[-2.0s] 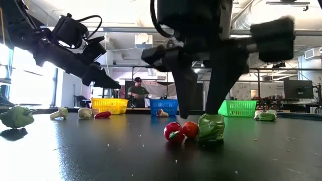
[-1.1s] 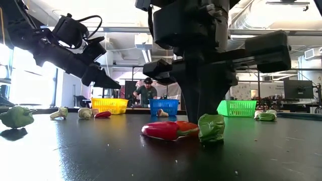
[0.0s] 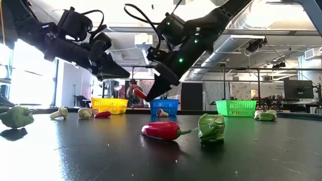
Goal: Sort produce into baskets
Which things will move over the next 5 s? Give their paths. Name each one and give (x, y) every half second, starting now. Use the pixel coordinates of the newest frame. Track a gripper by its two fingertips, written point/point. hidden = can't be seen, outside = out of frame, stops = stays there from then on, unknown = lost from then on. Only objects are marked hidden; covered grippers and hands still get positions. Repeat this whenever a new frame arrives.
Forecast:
orange-red chili pepper: (140, 94) (137, 88) (134, 85) (133, 84) (133, 82) (133, 80) (134, 77) (124, 80) (109, 95) hidden hidden
left gripper: (130, 76)/(128, 74) (130, 81)/(129, 77) (129, 83)/(131, 78) (127, 81)/(133, 77) (128, 81)/(134, 77) (129, 78)/(134, 75) (131, 76)/(133, 73) (124, 80)/(125, 78) (109, 95)/(112, 93) (108, 92)/(115, 90) (112, 75)/(115, 73)
right gripper: (146, 100)/(148, 102) (142, 94)/(144, 96) (138, 91)/(140, 93) (138, 90)/(140, 92) (138, 90)/(140, 92) (139, 91)/(141, 93) (140, 91)/(142, 93) (140, 92)/(142, 94) (140, 92)/(142, 94) (135, 90)/(138, 93) (111, 83)/(119, 86)

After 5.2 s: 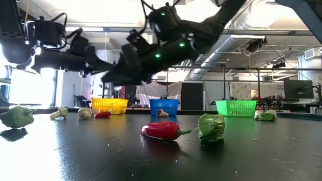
white mushroom: (259, 115) (259, 115) (259, 115) (259, 115) (259, 115) (259, 115) (259, 115) (259, 115) (259, 115) (259, 115) (253, 111)
left gripper: (114, 68)/(115, 66) (109, 69)/(110, 68) (109, 70)/(110, 69) (109, 71)/(110, 69) (110, 71)/(110, 69) (110, 71)/(110, 69) (110, 72)/(110, 70) stops
right gripper: (101, 80)/(112, 84) (72, 106)/(83, 106) (72, 119)/(83, 116) (135, 97)/(141, 95) (191, 82)/(194, 82) (222, 97)/(227, 97) (237, 101)/(243, 101) (241, 99)/(249, 99) (245, 98)/(254, 97) (252, 108)/(261, 108) (249, 110)/(256, 110)

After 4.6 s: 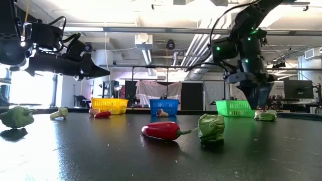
white mushroom: (259, 115) (252, 110) (243, 105) (232, 100) hidden hidden hidden hidden hidden hidden hidden
right gripper: (253, 110)/(262, 110) (248, 110)/(254, 109) (240, 107)/(244, 106) (230, 101)/(234, 101) (228, 100)/(234, 100) (220, 90)/(224, 90) (217, 84)/(219, 83) outside outside outside outside

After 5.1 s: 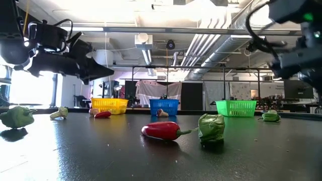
dark red chili pepper: hidden (213, 86) (156, 69) (151, 60) (149, 55) (147, 54) (145, 59) (133, 71) (114, 92) hidden hidden
left gripper: (114, 73)/(114, 71) (121, 68)/(121, 65) (134, 64)/(133, 58) (143, 61)/(142, 52) (146, 59)/(147, 50) (152, 62)/(152, 55) (147, 67)/(148, 64) (133, 79)/(135, 76) (114, 96)/(115, 94) (110, 100)/(114, 99) (109, 100)/(115, 99)
right gripper: outside (207, 79)/(210, 80) (154, 59)/(155, 61) (151, 50)/(152, 52) (149, 44)/(150, 47) (145, 42)/(146, 45) (147, 46)/(148, 48) (151, 42)/(153, 44) (152, 46)/(154, 48) (152, 48)/(154, 50) (152, 50)/(154, 52)

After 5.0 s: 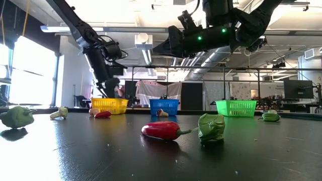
green bell pepper: (17, 117) (17, 117) (17, 117) (17, 117) (17, 117) (52, 107) (109, 90) (149, 84) (161, 96) hidden hidden
left gripper: (109, 100)/(115, 99) (118, 80)/(120, 78) (87, 71)/(90, 69) (34, 84)/(59, 94) (8, 99)/(43, 104) (39, 99)/(68, 99) (104, 89)/(117, 87) (148, 87)/(151, 84) (161, 97)/(165, 94) (162, 98)/(165, 95) (154, 79)/(156, 77)
right gripper: (152, 50)/(154, 52) (152, 53)/(154, 55) (153, 57)/(155, 59) (154, 60)/(156, 62) (155, 64)/(157, 66) (159, 64)/(162, 66) (166, 61)/(169, 63) (172, 61)/(176, 63) (178, 65)/(181, 66) (178, 70)/(181, 71) (177, 70)/(180, 71)

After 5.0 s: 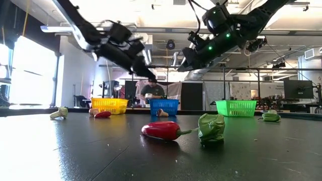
brown-capped mushroom: (162, 113) (162, 113) (162, 113) (162, 113) (162, 113) (161, 113) (161, 114) (181, 100) (229, 100) hidden hidden
left gripper: (154, 79)/(156, 77) (135, 67)/(136, 66) (128, 66)/(128, 64) (120, 64)/(120, 62) (114, 62)/(114, 60) stops
right gripper: (177, 70)/(180, 71) (169, 89)/(172, 90) (160, 94)/(165, 94) (154, 99)/(160, 98) (157, 102)/(162, 101) (158, 109)/(162, 108) (160, 116)/(162, 114) (181, 102)/(184, 101) (229, 101)/(231, 101) (229, 103)/(235, 103) (225, 90)/(228, 89)

